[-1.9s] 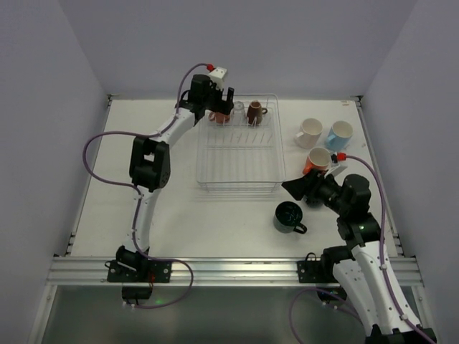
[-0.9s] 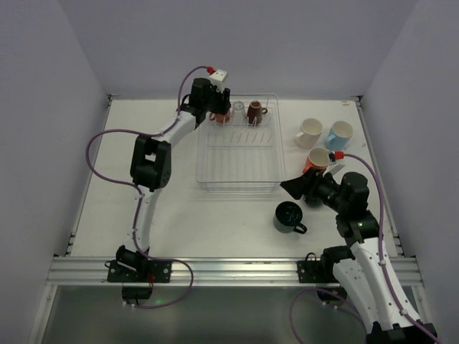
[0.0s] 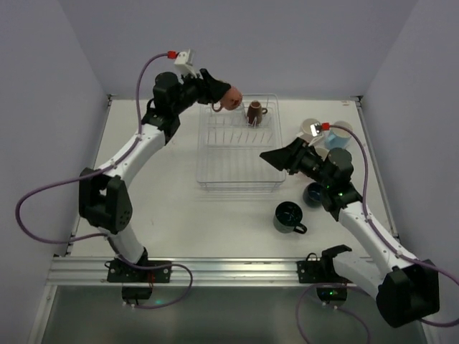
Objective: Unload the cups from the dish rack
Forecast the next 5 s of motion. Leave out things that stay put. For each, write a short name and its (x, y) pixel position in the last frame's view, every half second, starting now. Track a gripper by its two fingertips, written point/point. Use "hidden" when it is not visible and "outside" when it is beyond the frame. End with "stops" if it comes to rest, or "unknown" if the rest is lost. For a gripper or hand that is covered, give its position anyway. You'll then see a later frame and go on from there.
small pink mug: (229, 98) (229, 129) (232, 140) (244, 175) (259, 217) (253, 220) stops
robot's left gripper: (219, 84)/(230, 85) (218, 122)/(223, 124) (221, 131)/(225, 133) (198, 122)/(214, 123) (183, 144)/(204, 143) (176, 150)/(198, 149) (173, 152)/(195, 149) (205, 127)/(227, 127) (229, 108)/(249, 110) stops
robot's right gripper: (262, 154)/(268, 156) (241, 144)/(244, 144) (232, 144)/(232, 144) (240, 169)/(241, 169) (249, 221)/(251, 220) (244, 227)/(245, 226) (236, 227)/(247, 219) (262, 177)/(269, 175) (274, 172)/(277, 171) stops

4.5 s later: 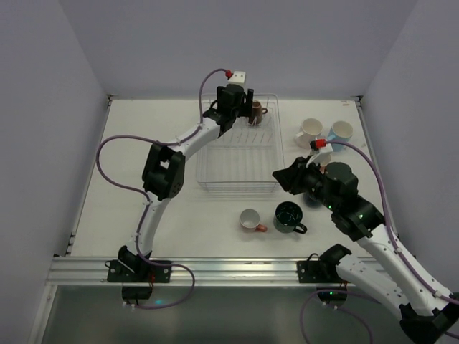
clear glass cup: hidden hidden hidden hidden hidden (230, 102) (231, 123) (233, 138) (241, 143) (250, 145) hidden
robot's left gripper: (229, 103)/(249, 105) (230, 106)/(248, 108) (230, 101)/(247, 103) (232, 100)/(244, 101) (231, 100)/(242, 101) (222, 81)/(234, 81) (218, 113)/(225, 112) (227, 126)/(230, 125) (227, 132)/(230, 130) (194, 141)/(209, 144) (182, 170)/(203, 178)
robot's right gripper: (274, 172)/(277, 172) (271, 173)/(275, 173) (268, 175)/(271, 174) (266, 174)/(270, 174) (266, 173)/(269, 172) (252, 167)/(259, 165) (240, 154)/(250, 151) (238, 152)/(246, 149) (231, 143)/(231, 143) (280, 148)/(281, 148) (341, 164)/(342, 165)

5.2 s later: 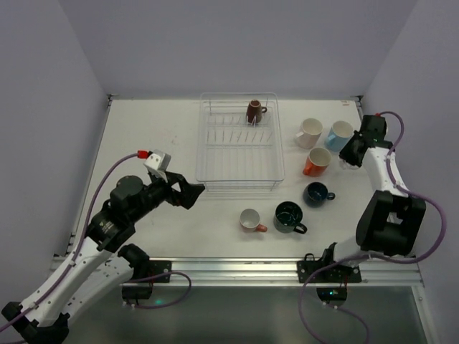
clear glass cup: (349, 161) (342, 164) (339, 166) (339, 166) hidden (339, 166) (339, 166) (339, 166) (339, 166) (339, 166) hidden
small brown mug: (255, 112) (255, 112) (255, 112) (255, 112) (255, 112) (255, 112) (255, 112) (255, 112) (259, 95) (256, 109) (240, 138)
robot's left gripper: (183, 176)/(204, 187) (182, 178)/(203, 188) (182, 178)/(203, 188) (193, 172)/(214, 180) (236, 114)/(258, 117) (246, 102)/(268, 104) (249, 101)/(267, 103) (251, 102)/(264, 103) (253, 84)/(267, 86) (246, 91)/(256, 92) (231, 123)/(233, 122)
robot's right gripper: (342, 158)/(344, 159) (337, 161)/(338, 162) (327, 159)/(336, 165) (340, 133)/(349, 140) (300, 163)/(307, 163) (286, 179)/(292, 177) (280, 182)/(286, 180) (280, 183)/(286, 180) (276, 182)/(282, 181) (272, 166)/(280, 165) (252, 157)/(258, 153)

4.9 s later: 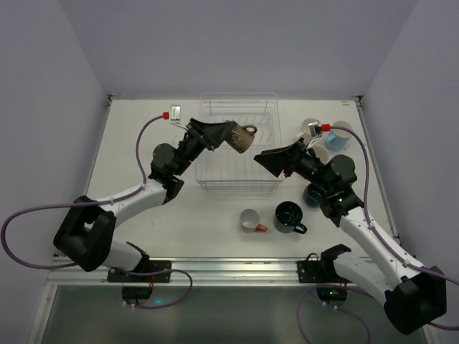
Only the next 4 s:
small brown mug: (240, 138) (238, 140) (233, 145) (223, 188) hidden (220, 217) stops
robot's left gripper: (232, 124)/(235, 122) (231, 127)/(232, 126) (223, 134)/(225, 132) (161, 128)/(181, 130) (117, 157)/(145, 151) (111, 160)/(140, 154) (115, 157)/(144, 152) (120, 151)/(148, 149) (109, 153)/(136, 153)
robot's right gripper: (256, 157)/(261, 153) (233, 153)/(238, 149) (228, 150)/(229, 149) (216, 202)/(217, 201) (210, 224)/(212, 223) (213, 226)/(217, 222) (210, 206)/(232, 189) (296, 167)/(321, 162) (321, 167)/(344, 169)

